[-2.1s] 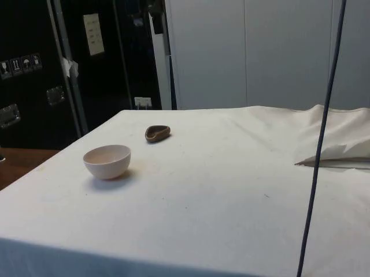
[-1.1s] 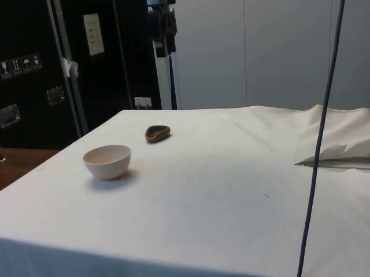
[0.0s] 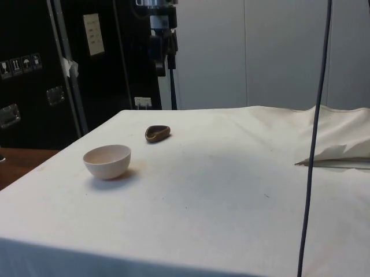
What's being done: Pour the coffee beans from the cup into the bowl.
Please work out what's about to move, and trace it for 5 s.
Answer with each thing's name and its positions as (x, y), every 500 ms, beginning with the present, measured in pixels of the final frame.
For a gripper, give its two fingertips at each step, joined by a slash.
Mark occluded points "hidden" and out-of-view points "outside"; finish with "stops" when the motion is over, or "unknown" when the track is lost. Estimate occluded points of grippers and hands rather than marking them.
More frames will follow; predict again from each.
black two-finger gripper: (161, 76)/(172, 69) (162, 85)/(172, 78) (157, 90)/(168, 83) (155, 90)/(167, 83) (158, 93)/(170, 86) (158, 99)/(170, 92) (158, 107)/(170, 100) (158, 114)/(170, 108) (159, 119)/(170, 113) (157, 123)/(168, 116) (157, 126)/(168, 120)

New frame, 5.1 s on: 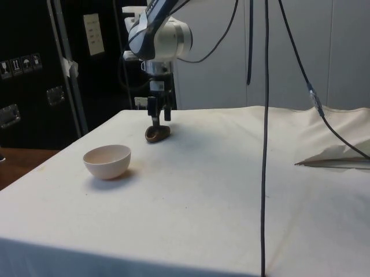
small brown cup: (158, 133) (158, 133) (158, 133) (158, 133) (160, 132) (157, 127) (152, 118) (146, 108) (139, 97) (132, 92) (124, 90)
black two-finger gripper: (157, 127)/(168, 121) (157, 128)/(168, 121) (158, 129)/(168, 122) (160, 130)/(167, 125) (162, 129)/(165, 127) (160, 124)/(162, 122) (155, 115)/(158, 113) (149, 104)/(151, 103) (142, 94)/(145, 92) (134, 88)/(137, 86) (127, 86)/(131, 84)

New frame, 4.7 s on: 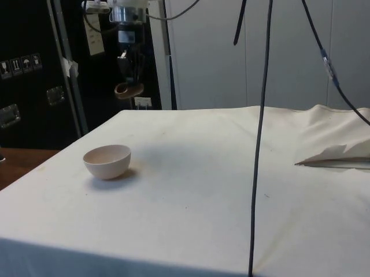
small brown cup: (129, 91) (121, 89) (116, 91) (114, 95) (112, 99) (110, 100) (108, 102) (108, 103) stops
black two-finger gripper: (131, 87)/(135, 85) (124, 85)/(128, 83) (119, 87)/(123, 85) (117, 90)/(120, 88) (114, 94)/(117, 92) (112, 96)/(116, 94) (111, 97)/(114, 95) (110, 98)/(113, 95) stops

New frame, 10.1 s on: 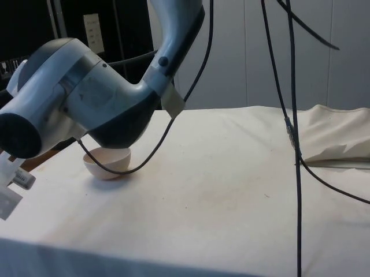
small brown cup: hidden hidden hidden hidden hidden (97, 109) (97, 112) (98, 114) (98, 117) (97, 120) (94, 122)
black two-finger gripper: (108, 106)/(110, 102) (107, 105)/(109, 102) (104, 104)/(106, 101) (100, 103)/(103, 99) (99, 104)/(102, 101) (99, 105)/(102, 102) (99, 107)/(102, 104) (99, 110)/(102, 107) (99, 112)/(102, 109) (98, 115)/(101, 112) (95, 117)/(98, 114)

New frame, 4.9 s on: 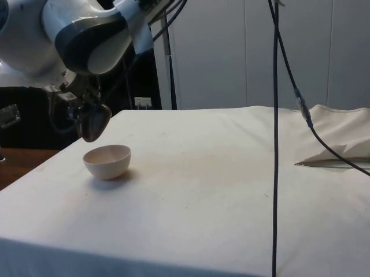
small brown cup: (94, 122) (92, 124) (89, 127) (86, 129) (83, 130) (82, 129) (85, 128) (92, 127) (103, 127) (113, 128) (121, 129)
black two-finger gripper: (96, 117)/(99, 114) (94, 119)/(97, 116) (91, 121)/(94, 118) (88, 123)/(92, 120) (85, 124)/(88, 121) (84, 123)/(88, 120) (88, 122)/(91, 119) (94, 121)/(98, 118) (105, 121)/(108, 118) (115, 122)/(118, 119) (123, 123)/(127, 121)

